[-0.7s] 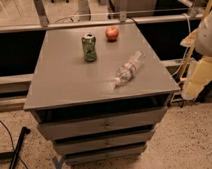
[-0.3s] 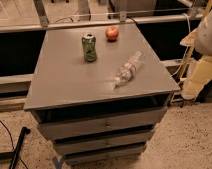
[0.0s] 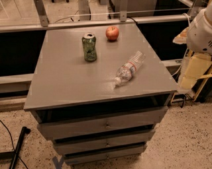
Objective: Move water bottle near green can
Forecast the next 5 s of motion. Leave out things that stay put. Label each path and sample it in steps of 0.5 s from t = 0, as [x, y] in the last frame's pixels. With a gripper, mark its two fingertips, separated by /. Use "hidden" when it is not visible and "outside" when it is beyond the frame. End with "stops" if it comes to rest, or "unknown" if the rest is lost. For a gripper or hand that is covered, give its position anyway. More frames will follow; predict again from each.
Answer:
clear plastic water bottle: [130, 69] [130, 69] [130, 69] [130, 69] [130, 70] [130, 69] [132, 64] [137, 51] [137, 38] [129, 36] [122, 37]
robot gripper with yellow fingers: [182, 91]/[173, 41] [168, 79]/[152, 38] [156, 77]/[137, 41] [145, 80]/[125, 47] [137, 80]/[123, 57] [133, 77]/[126, 65] [134, 72]/[128, 60] [138, 59]/[132, 48] [136, 46]/[131, 34] [127, 44]/[123, 32] [121, 44]/[117, 33]

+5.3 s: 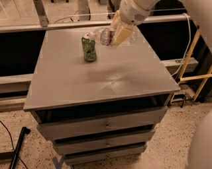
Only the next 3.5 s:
clear plastic water bottle: [114, 37] [108, 42] [104, 50] [100, 52] [96, 55] [100, 60] [103, 64] [103, 63]
robot gripper with yellow fingers: [114, 45]/[109, 34] [109, 50]/[104, 38] [105, 57]/[98, 46] [102, 60]/[95, 48] [99, 63]/[91, 50] [104, 67]/[90, 42] [109, 71]/[89, 33] [118, 70]/[102, 27]

